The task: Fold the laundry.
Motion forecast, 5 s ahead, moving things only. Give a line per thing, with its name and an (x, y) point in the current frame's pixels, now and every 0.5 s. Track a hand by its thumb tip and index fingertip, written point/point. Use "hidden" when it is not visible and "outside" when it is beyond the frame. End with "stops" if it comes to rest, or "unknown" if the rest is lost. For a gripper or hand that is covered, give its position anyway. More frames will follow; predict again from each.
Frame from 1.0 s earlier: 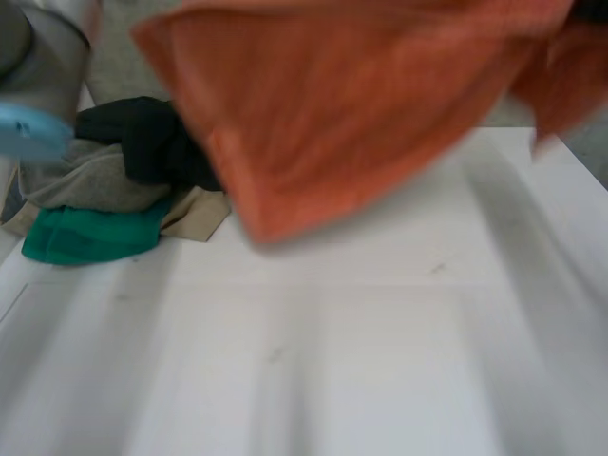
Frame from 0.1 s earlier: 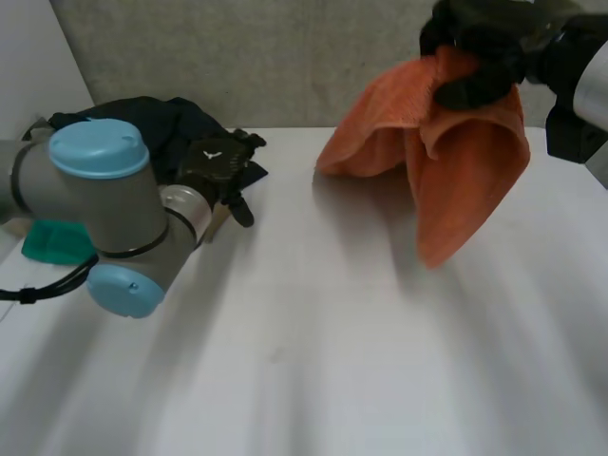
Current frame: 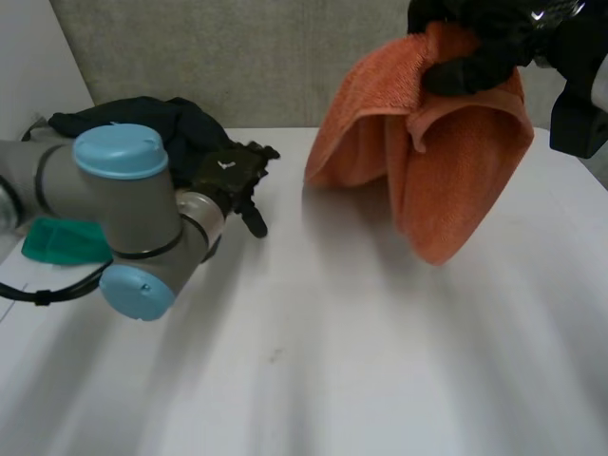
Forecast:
orange towel: (427, 138) (385, 176) (310, 203) (316, 247) (331, 274) (351, 290) (399, 28) (337, 226) (328, 228) (326, 241) (323, 243)
left black robot hand: (261, 233)/(276, 156) (268, 243)/(279, 212) (170, 149)/(182, 102) (205, 201)/(222, 159) (213, 242)/(235, 204) (203, 274)/(232, 241) outside (188, 258)/(206, 228) (156, 264)/(179, 226) (148, 295)/(172, 246) (144, 306)/(163, 275)
right black robot hand: (427, 81)/(414, 34) (418, 74)/(418, 42) (489, 219)/(469, 185) (461, 266)/(430, 208) (471, 289)/(433, 238) (508, 298)/(464, 273) (537, 9)/(530, 2) (466, 276)/(450, 254) (481, 285)/(465, 265) (487, 290)/(469, 268) (489, 292)/(471, 269)

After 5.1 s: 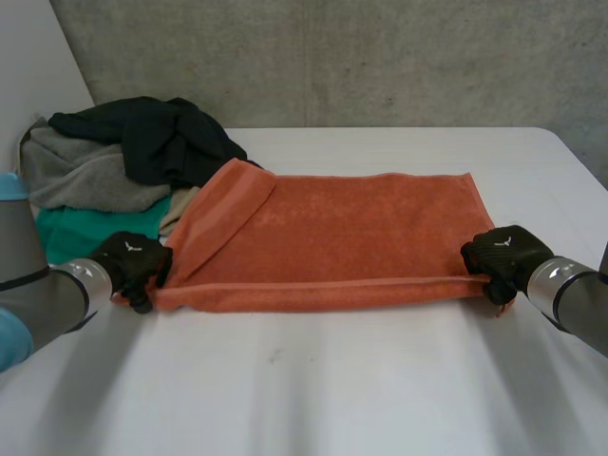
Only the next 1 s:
orange towel: (323, 243) (350, 293) (363, 131)
left black robot hand: (143, 308)/(161, 280) (110, 369)/(155, 330) (109, 21)/(120, 9)
right black robot hand: (489, 293)/(471, 270) (556, 359)/(520, 339) (587, 74)/(572, 40)

